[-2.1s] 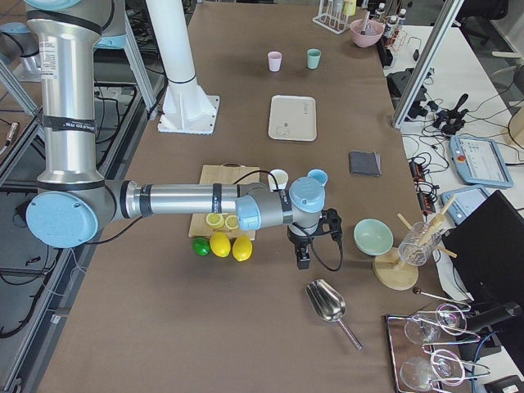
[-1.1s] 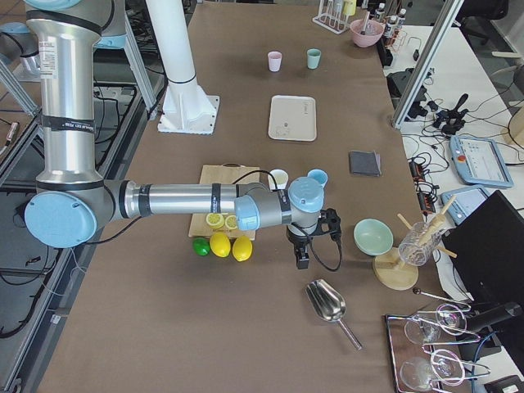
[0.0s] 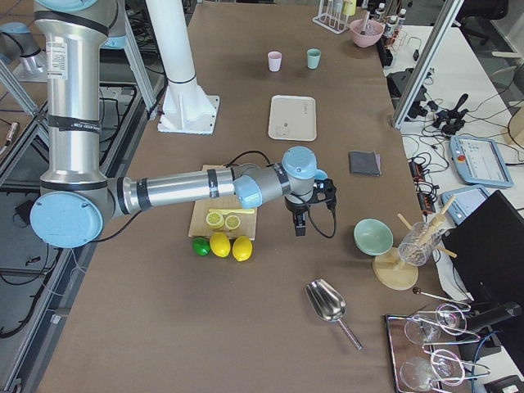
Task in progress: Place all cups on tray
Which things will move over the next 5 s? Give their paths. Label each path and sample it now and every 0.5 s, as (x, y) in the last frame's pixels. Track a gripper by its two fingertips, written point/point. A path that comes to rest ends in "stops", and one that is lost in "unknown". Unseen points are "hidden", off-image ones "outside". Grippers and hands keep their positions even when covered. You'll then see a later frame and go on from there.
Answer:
white cup: hidden (278, 182) (278, 182) (278, 182) (278, 179) (278, 174) (278, 154) (278, 133) (278, 121) stops
pink cup: (274, 61) (274, 61) (274, 61) (274, 61) (274, 61) (274, 61) (279, 68) (284, 74) (287, 79) hidden (285, 96)
robot's left gripper: outside (295, 6)/(294, 12) (287, 23)/(287, 30) (284, 28)/(283, 35) (278, 37)/(278, 45) (273, 46)/(272, 53) (272, 55)/(272, 55) (278, 62)/(278, 63) (286, 76)/(286, 76) (284, 86)/(284, 86) (282, 86)/(283, 88)
robot's right gripper: (296, 203)/(298, 228) (288, 182)/(289, 204) (281, 177)/(282, 197) (276, 178)/(278, 194) (275, 185)/(275, 187) (276, 180)/(276, 180) (283, 153)/(283, 153) (279, 129)/(279, 130) (275, 124)/(275, 124) (284, 119)/(284, 127) (308, 140)/(311, 158)

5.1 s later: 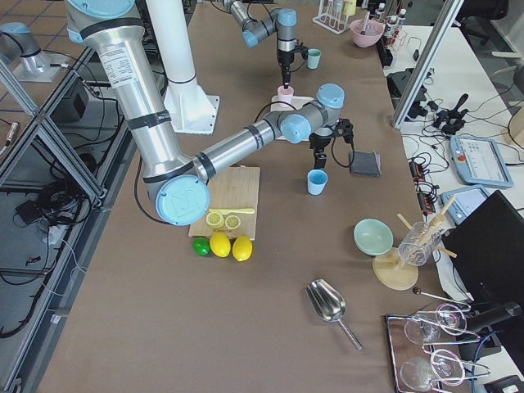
blue cup: (317, 182) (317, 182) (317, 182) (316, 179) (310, 161) (305, 143) (300, 126) stops
green cup: (314, 58) (314, 58) (314, 58) (314, 58) (313, 58) (313, 59) (313, 59) (311, 69) (309, 79) (309, 88) (309, 97)
robot's left gripper: (283, 84)/(284, 87) (296, 55)/(297, 63) (307, 31)/(306, 39) (312, 27)/(311, 35) (315, 35)/(314, 42) (312, 45)/(311, 51) (312, 51)/(312, 52) (317, 49)/(317, 50) (306, 74)/(306, 74) (305, 87)/(306, 88) (307, 73)/(309, 79)
robot's right gripper: (311, 146)/(315, 165) (316, 164)/(320, 183) (316, 176)/(319, 194) (316, 183)/(317, 188) (314, 153)/(314, 154) (306, 133)/(306, 133) (299, 129)/(298, 130) (299, 124)/(299, 130) (314, 115)/(313, 132) (316, 123)/(316, 141) (319, 126)/(319, 145)

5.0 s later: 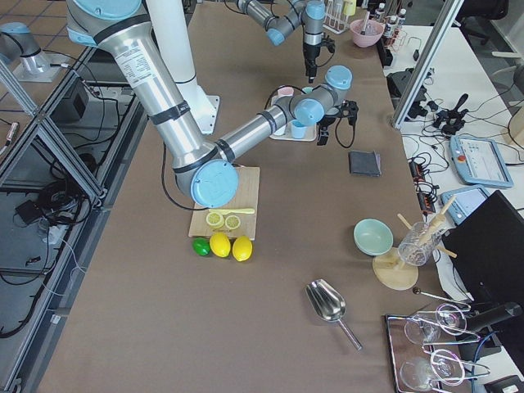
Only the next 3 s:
robot's left gripper: (307, 76)/(309, 82) (307, 38)/(307, 47) outside/(303, 8) outside outside stops
robot's right gripper: (318, 125)/(319, 144) (325, 149)/(328, 169) (324, 195)/(330, 218) (311, 228)/(319, 252) (308, 233)/(316, 259) stops

